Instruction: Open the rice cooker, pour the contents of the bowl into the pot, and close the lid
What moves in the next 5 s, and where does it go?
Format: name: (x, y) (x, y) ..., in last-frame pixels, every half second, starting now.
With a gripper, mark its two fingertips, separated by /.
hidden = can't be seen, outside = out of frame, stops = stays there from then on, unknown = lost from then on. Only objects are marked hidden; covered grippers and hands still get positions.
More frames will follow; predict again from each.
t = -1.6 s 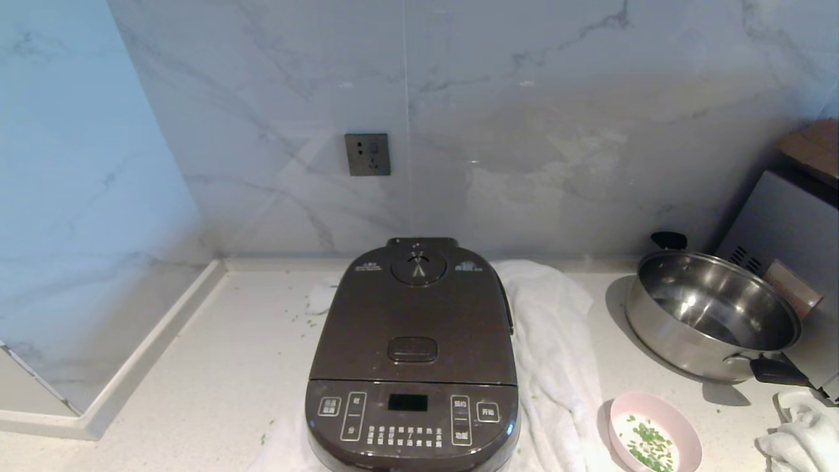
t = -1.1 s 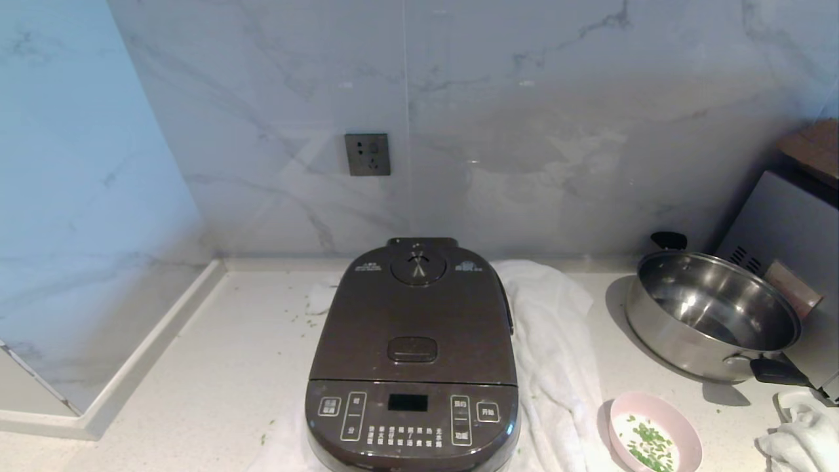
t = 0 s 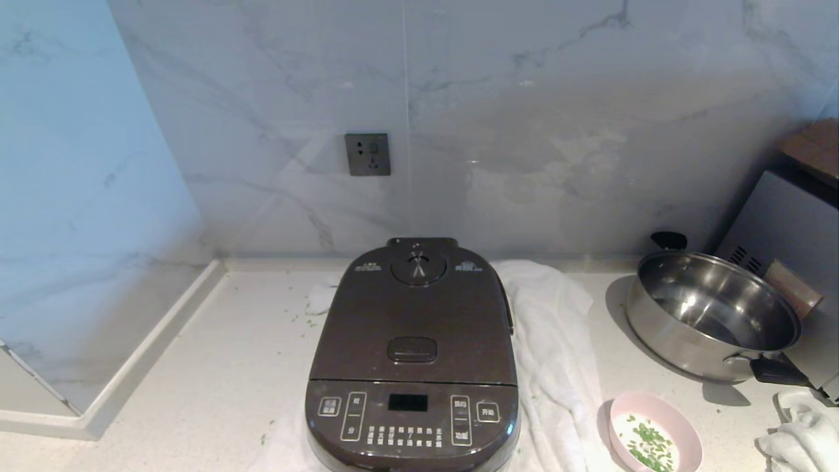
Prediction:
robot's right gripper: outside outside outside (807, 321)/(808, 322) (740, 417)/(742, 418) (723, 436)/(724, 437) (716, 449)/(717, 450) (717, 453)/(718, 454) (696, 364)/(698, 365) (588, 247)/(589, 247) (459, 271)/(460, 271)

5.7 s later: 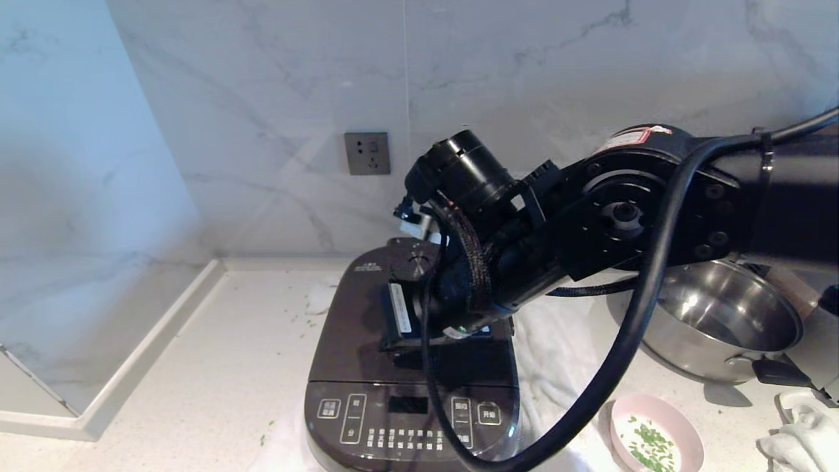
brown rice cooker lid: (414, 315) (414, 315) (414, 315) (413, 307) (412, 300) (411, 273) (411, 228) (412, 205) stops
robot's right gripper: (380, 349)/(381, 349) (402, 358)/(404, 358) (407, 357)/(408, 357) (416, 365)/(417, 365) (414, 328)/(416, 328) (412, 262)/(414, 262) (436, 173)/(438, 174) (460, 96)/(461, 97) (473, 226)/(475, 226) (507, 291)/(508, 291) (509, 265)/(510, 265)

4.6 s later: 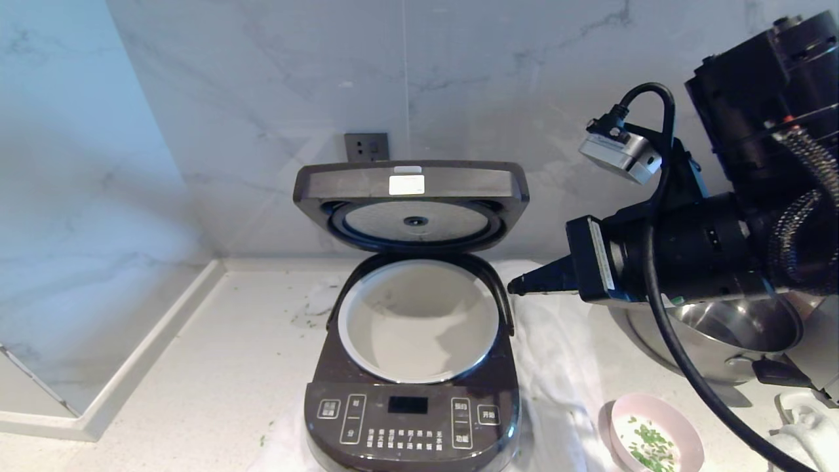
brown rice cooker lid: (412, 205) (412, 204) (412, 202) (412, 191) (414, 177) (425, 170) (417, 170) stops
robot's right gripper: (512, 290)/(513, 290) (505, 261)/(506, 262) (488, 228)/(489, 228) (492, 193)/(493, 194) (485, 161)/(486, 161) (494, 149)/(495, 149) (486, 147)/(487, 147) (467, 180)/(468, 181) (541, 234)/(543, 234) (682, 296)/(683, 296) (756, 398)/(758, 399)

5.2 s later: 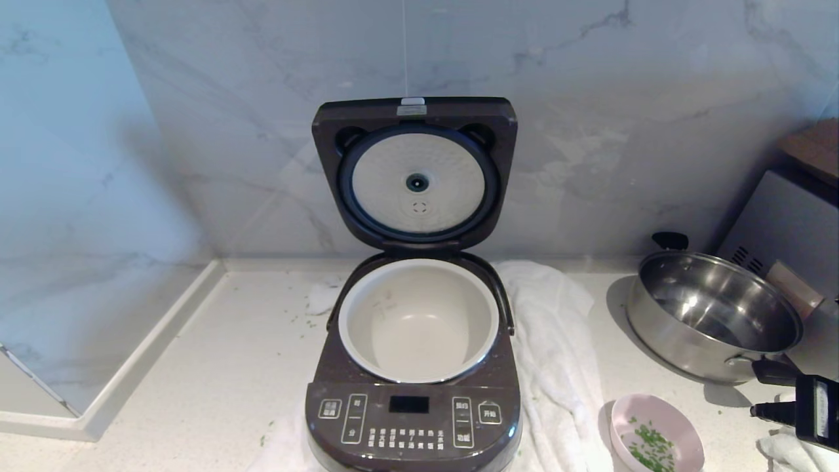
brown rice cooker lid: (414, 172) (414, 172) (414, 172) (414, 172) (414, 172) (414, 172) (414, 172) (414, 172) (413, 164) (411, 153) (410, 149)
pink bowl with chopped greens: (654, 439) (654, 439) (654, 439) (654, 439) (655, 439) (656, 439) (654, 442) (664, 436) (681, 427) (695, 418) (707, 417)
robot's right gripper: (756, 412)/(758, 412) (737, 419)/(738, 419) (708, 441)/(715, 444) (683, 439)/(726, 459) (658, 430)/(712, 452) (656, 442)/(699, 454) (678, 448)/(679, 448) (686, 446)/(687, 446) (701, 435)/(703, 435) (719, 427)/(720, 427) (736, 425)/(737, 425)

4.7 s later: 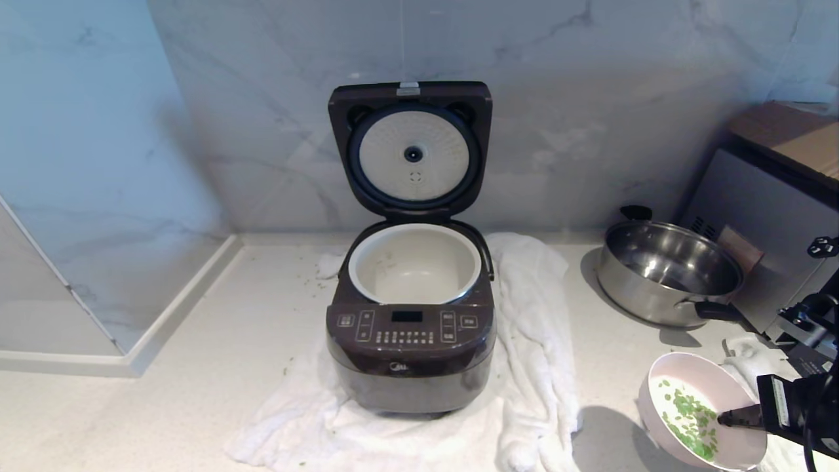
pink bowl with chopped greens: (701, 414) (711, 419) (720, 423) (775, 444) hidden hidden hidden (826, 471) (826, 471) (815, 469) (758, 456)
robot's right gripper: (723, 420)/(724, 421) (737, 429)/(739, 429) (734, 431)/(735, 432) (778, 434)/(779, 434) outside outside outside outside outside outside outside

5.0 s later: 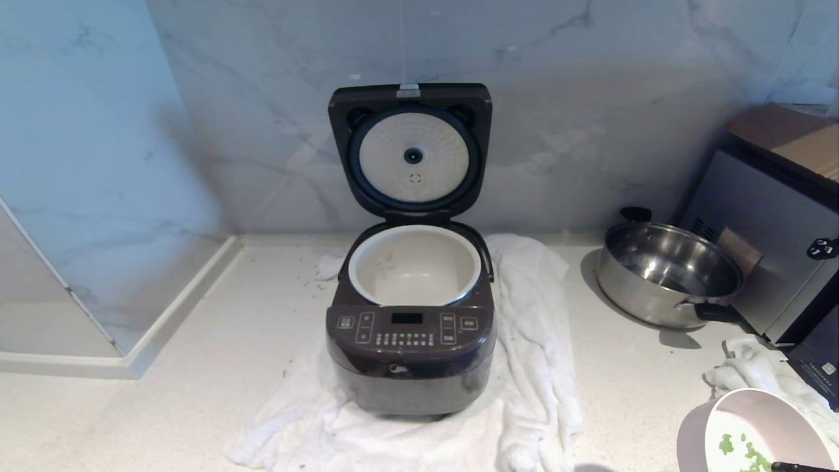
brown rice cooker lid: (410, 149) (411, 149) (427, 149) (613, 166) (801, 186) (834, 204) (838, 214) (838, 221) (838, 232) hidden hidden
pink bowl with chopped greens: (758, 456) (746, 469) (750, 467) (748, 465) (746, 464) (739, 457) (728, 443) (709, 424) (671, 405) (576, 359) (508, 357)
robot's right gripper: outside outside outside outside outside outside (747, 457)/(749, 457) (730, 447)/(731, 448) (691, 414)/(693, 414) (597, 359)/(598, 360) (528, 368)/(529, 368)

